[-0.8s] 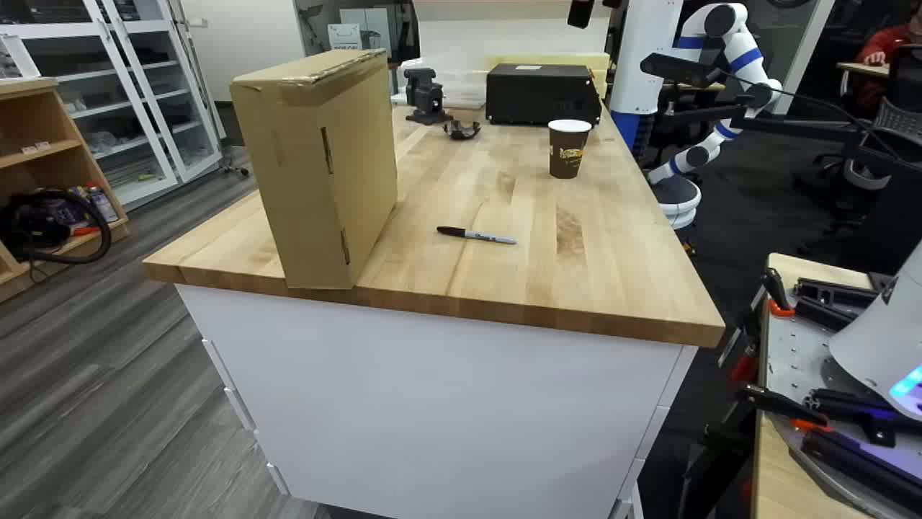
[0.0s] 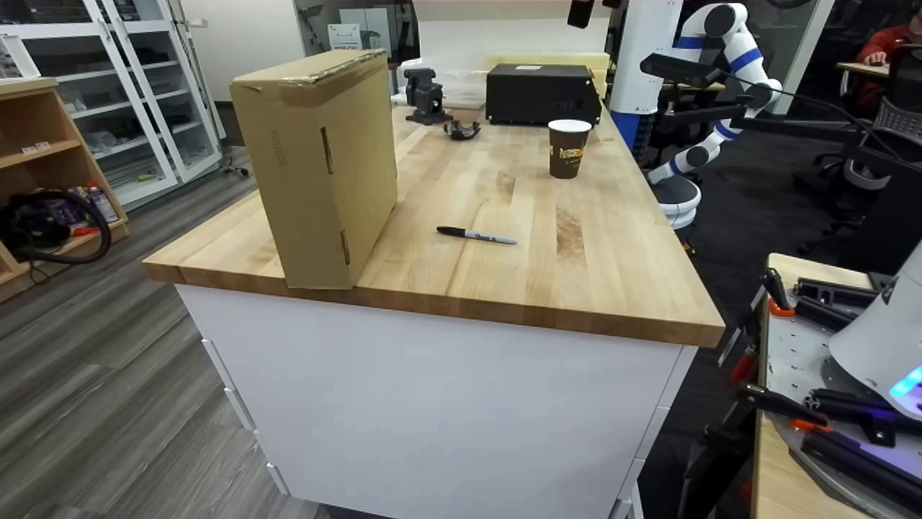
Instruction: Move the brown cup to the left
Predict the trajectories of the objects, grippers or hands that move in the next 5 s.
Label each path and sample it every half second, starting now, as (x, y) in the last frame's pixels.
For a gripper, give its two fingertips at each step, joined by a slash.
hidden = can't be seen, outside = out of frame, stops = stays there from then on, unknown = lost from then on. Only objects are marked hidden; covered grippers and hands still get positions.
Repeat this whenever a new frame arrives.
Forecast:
gripper: (608, 5)/(577, 23) outside outside (598, 70)/(561, 63) (580, 125)/(545, 126) (570, 124)/(540, 134) (571, 138)/(543, 145) (565, 151)/(553, 154) (557, 148)/(555, 148) (541, 139)/(539, 139) (545, 146)/(543, 147)

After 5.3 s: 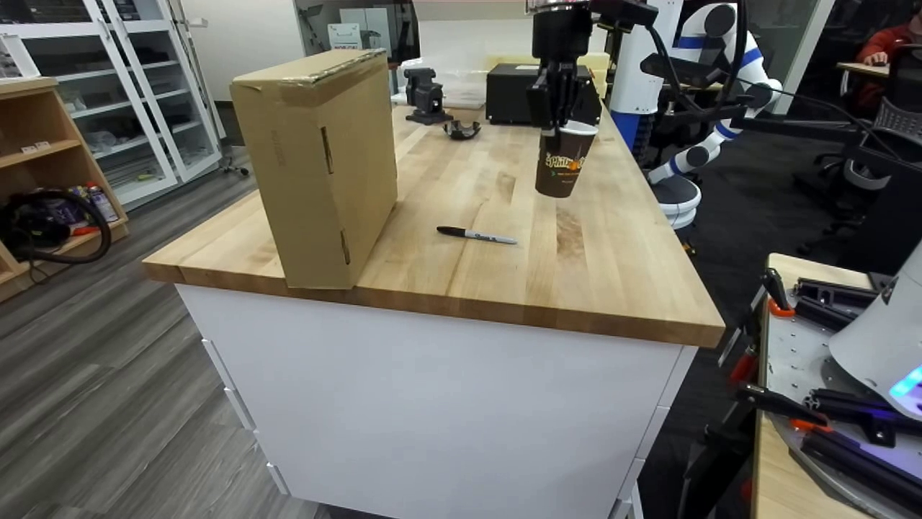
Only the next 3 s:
brown paper cup: (563, 159) (566, 190) (568, 219) (564, 218) (564, 222) (565, 226) (566, 229)
gripper: (554, 152)/(552, 152) (559, 181)/(557, 182) (562, 214)/(561, 215) (557, 212)/(556, 214) (549, 200)/(541, 209) (527, 131)/(503, 150) (535, 69)/(499, 87)

